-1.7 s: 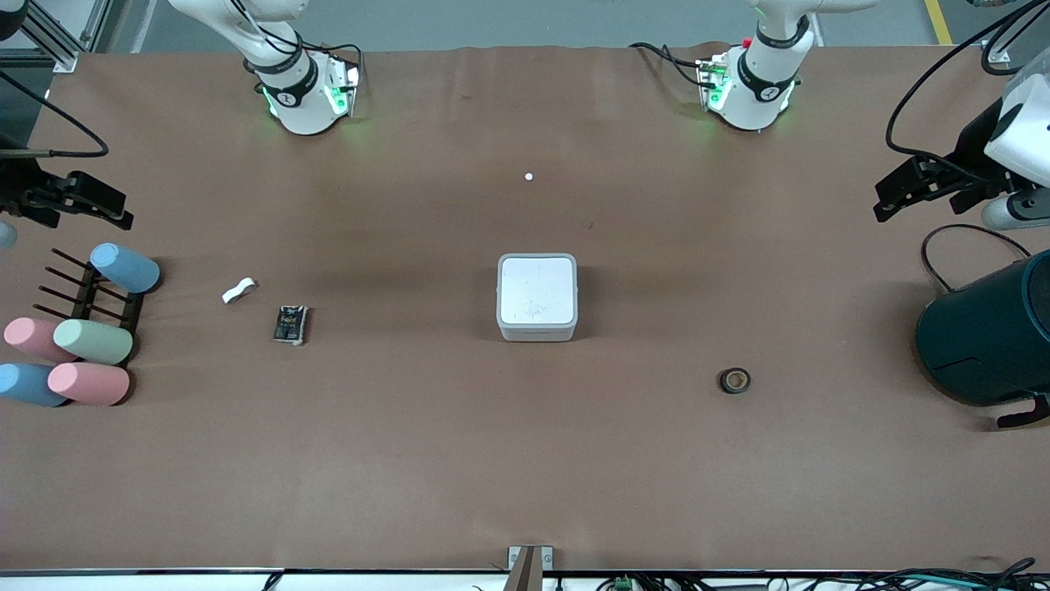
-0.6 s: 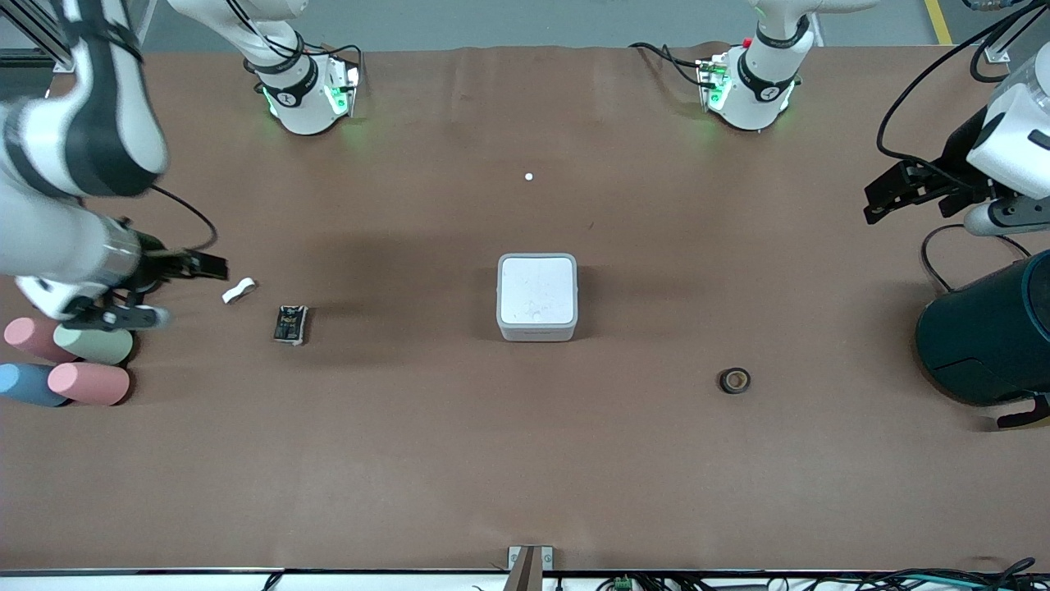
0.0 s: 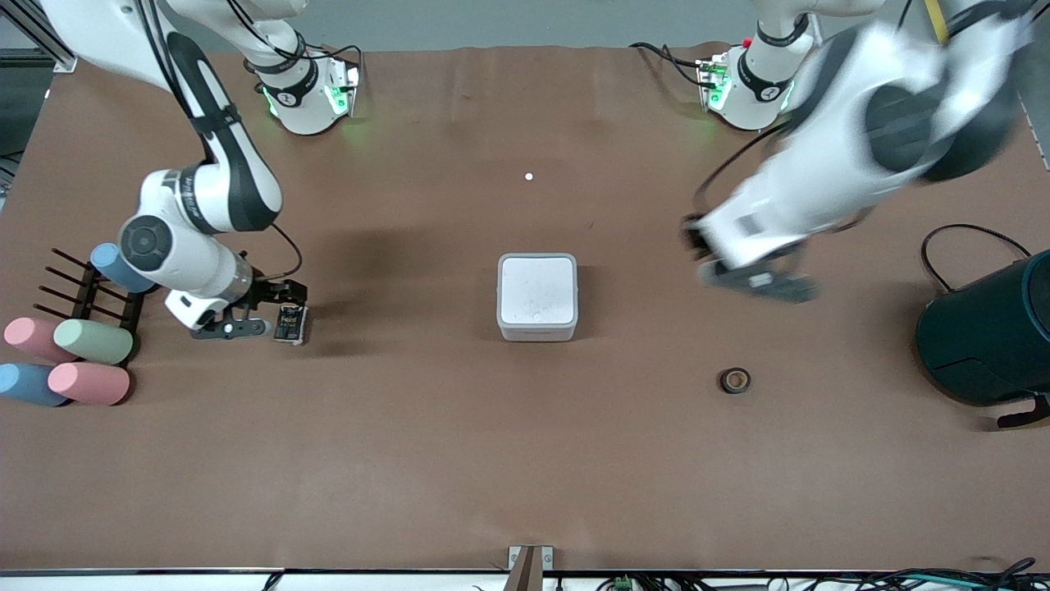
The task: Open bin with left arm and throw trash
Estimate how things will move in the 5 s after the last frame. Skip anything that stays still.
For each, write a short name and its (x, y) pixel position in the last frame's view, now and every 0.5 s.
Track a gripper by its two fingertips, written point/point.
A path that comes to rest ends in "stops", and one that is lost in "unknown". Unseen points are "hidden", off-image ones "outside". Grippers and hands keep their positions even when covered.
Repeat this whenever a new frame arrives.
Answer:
small black packet: (290, 323) (290, 323) (290, 323) (289, 323) (305, 319) (389, 307) (494, 287) (522, 282) stops
robot's left gripper: (698, 254)/(714, 257) (549, 305)/(550, 305) (544, 312)/(544, 312) (646, 331)/(646, 332) (731, 375)/(754, 382) (707, 377)/(751, 390) (715, 374)/(752, 386) (719, 379)/(742, 387) (660, 361)/(686, 366) (569, 315)/(595, 315) (562, 310)/(588, 309)
robot's right gripper: (255, 305)/(298, 302) (269, 316)/(311, 313) (273, 320)/(313, 317) (286, 320)/(301, 319) (288, 312)/(303, 314) (392, 297)/(407, 302) (496, 286)/(511, 291) (517, 276)/(531, 281) (512, 276)/(535, 284) (489, 287)/(529, 303) (400, 289)/(442, 304)

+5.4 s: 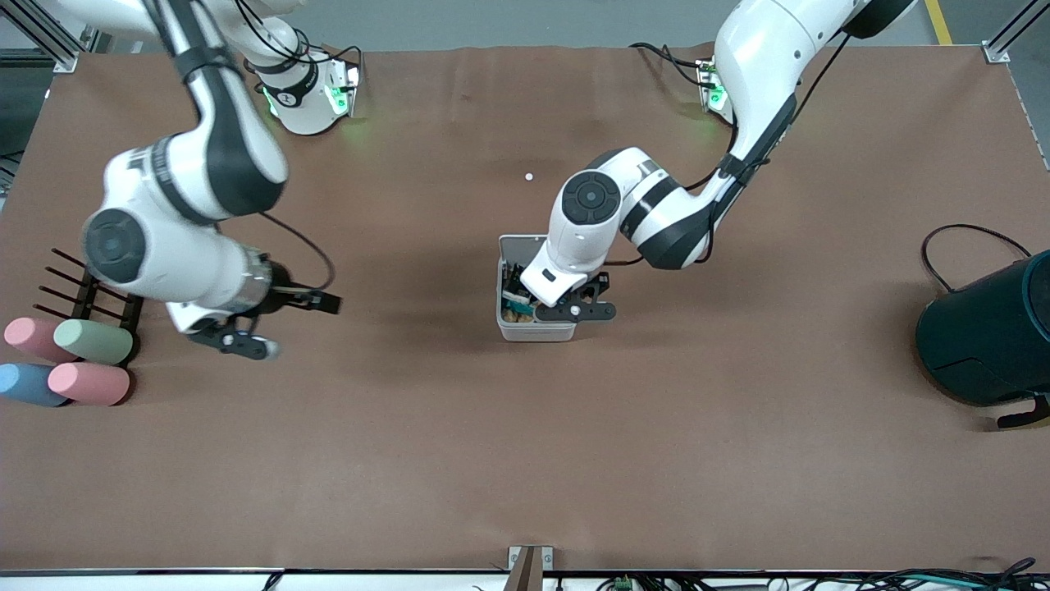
crumpled white paper: hidden hidden (240, 291) (240, 291) (245, 292) (256, 295) (276, 296) (352, 292) (458, 291) (518, 295) hidden
robot's left gripper: (548, 300)/(572, 300) (545, 305)/(578, 304) (546, 308)/(594, 306) (656, 311)/(713, 300) (813, 276)/(879, 269) (905, 232)/(979, 231) (914, 218)/(990, 216) stops
robot's right gripper: (293, 295)/(336, 306) (213, 296)/(251, 304) (216, 281)/(249, 294) (218, 278)/(247, 292) (235, 286)/(249, 294) (258, 299)/(264, 303) (269, 292)/(277, 296) (351, 286)/(359, 292) (465, 294)/(473, 301) (519, 286)/(526, 293) (519, 267)/(526, 273)

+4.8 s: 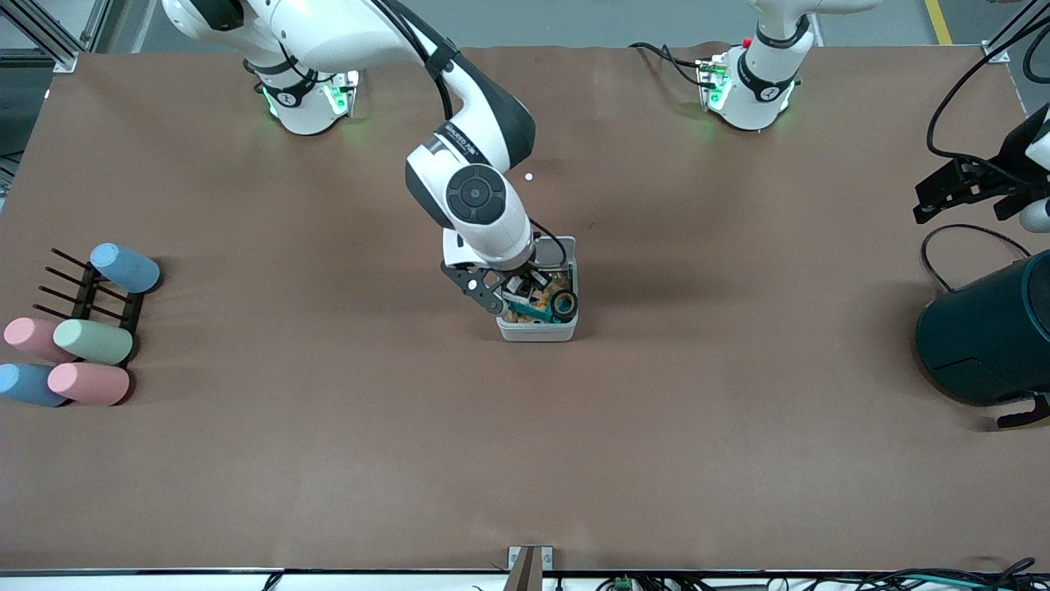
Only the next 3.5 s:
robot's right gripper: (521, 271)/(528, 277) (513, 269)/(524, 278) (506, 266)/(530, 287) (509, 266)/(536, 288) (480, 267)/(508, 291) (269, 238)/(308, 258) (73, 199)/(129, 199) (46, 176)/(117, 166)

